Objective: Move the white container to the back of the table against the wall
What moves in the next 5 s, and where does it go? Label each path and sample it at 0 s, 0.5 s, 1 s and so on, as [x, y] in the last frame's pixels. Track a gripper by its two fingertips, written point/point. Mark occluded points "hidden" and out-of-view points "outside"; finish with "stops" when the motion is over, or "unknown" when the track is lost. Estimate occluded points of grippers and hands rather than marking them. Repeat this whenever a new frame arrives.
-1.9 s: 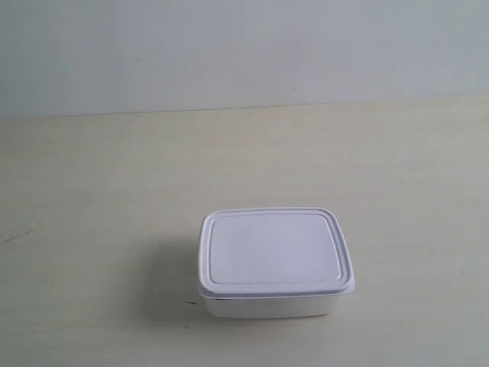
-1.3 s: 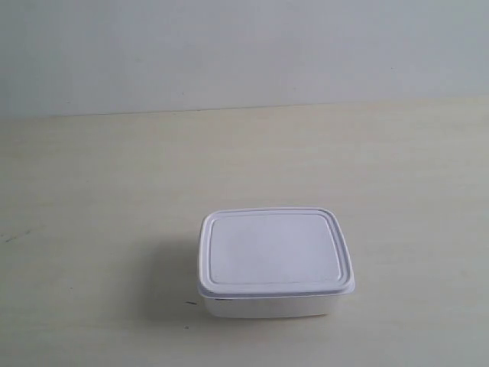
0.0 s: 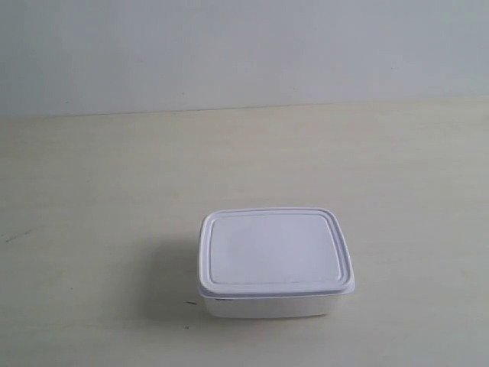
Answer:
white lidded container: [276, 262] [276, 262] [276, 262] [276, 262] [276, 262] [276, 262] [276, 261] [277, 259] [278, 246] [278, 230] [278, 218]
robot's left gripper: outside outside outside outside [126, 279]/[127, 279] [187, 315]/[188, 316] [222, 324]/[223, 324] [238, 316]/[239, 316] [238, 291]/[239, 291] [247, 278]/[248, 279] [221, 252]/[222, 253]
robot's right gripper: outside outside outside [448, 93]/[449, 93] [330, 189]/[331, 189] [305, 284]/[306, 284] [309, 328]/[310, 328] [331, 320]/[332, 319] [326, 298]/[327, 297] [323, 279]/[325, 279] [312, 255]/[313, 255]

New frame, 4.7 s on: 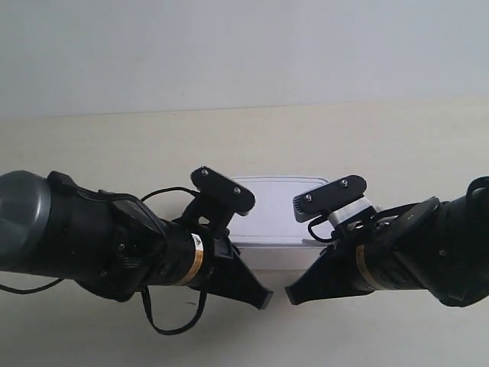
white lidded container: [278, 223] [277, 215] [276, 206] [276, 198] [277, 190] [279, 181] [280, 173] [280, 167] [279, 159] [279, 153] [280, 148]
robot's left gripper: [238, 267]/[239, 267] [220, 245]/[221, 245] [229, 234]/[230, 234] [240, 239]/[241, 239] [245, 226]/[246, 227] [247, 213]/[248, 214] [228, 200]/[229, 200] [257, 210]/[258, 210] [256, 191]/[257, 191] [246, 179]/[247, 179] [248, 171]/[249, 171]
robot's right gripper: [321, 269]/[322, 269] [306, 251]/[307, 251] [318, 242]/[319, 242] [322, 238]/[323, 238] [309, 224]/[310, 223] [312, 210]/[313, 209] [316, 192]/[317, 191] [313, 195]/[314, 194] [316, 182]/[317, 182] [308, 171]/[309, 170] [308, 168]/[309, 167]

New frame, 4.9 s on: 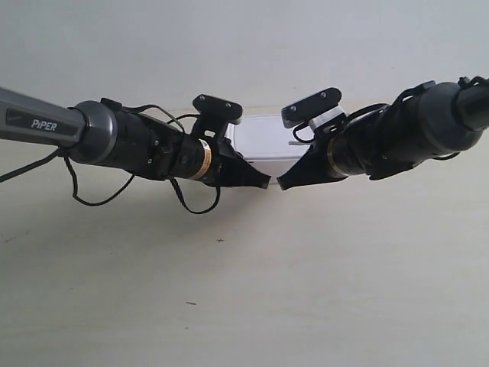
white lidded container: [279, 149] [283, 142] [283, 138] [283, 134] [281, 130] [280, 124] [280, 118] [280, 114] [279, 110] stops
robot's left gripper: [247, 174]/[247, 174] [254, 168]/[255, 168] [254, 163]/[255, 163] [250, 160]/[251, 161] [228, 164]/[229, 164] [192, 218]/[193, 218] [133, 237]/[134, 237] [78, 264]/[79, 264] [58, 299]/[58, 299] [35, 296]/[35, 297] [26, 286]/[26, 286]
robot's right gripper: [310, 167]/[311, 166] [307, 168]/[308, 167] [309, 160]/[310, 160] [304, 155]/[305, 154] [285, 154]/[286, 153] [272, 145]/[272, 144] [275, 136]/[275, 135] [279, 134]/[280, 134] [274, 127]/[275, 126] [275, 125]/[276, 124] [273, 134]/[274, 133]

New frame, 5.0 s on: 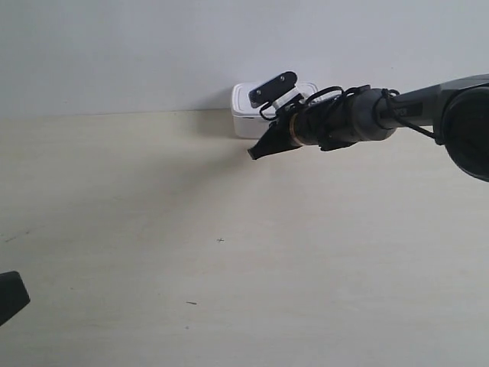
robot's left gripper: [26, 286]/[26, 286] [22, 283]/[22, 284] [13, 293]/[13, 293] outside outside outside outside outside outside outside outside
robot's right gripper: [273, 134]/[274, 133] [285, 115]/[286, 115] [288, 132]/[288, 131] [287, 126]/[288, 125] [290, 125]/[290, 125] [293, 120]/[293, 120] [297, 118]/[298, 118] [310, 87]/[311, 87] [346, 83]/[347, 83] [390, 133]/[391, 132] [482, 188]/[482, 187]

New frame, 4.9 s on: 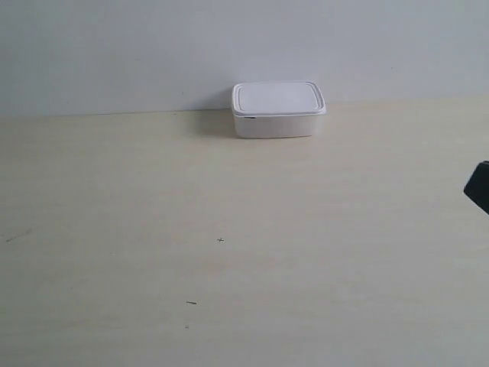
robot's right gripper: [468, 174]/[468, 174] outside [475, 298]/[476, 296] [475, 299]/[475, 297] outside outside outside stops

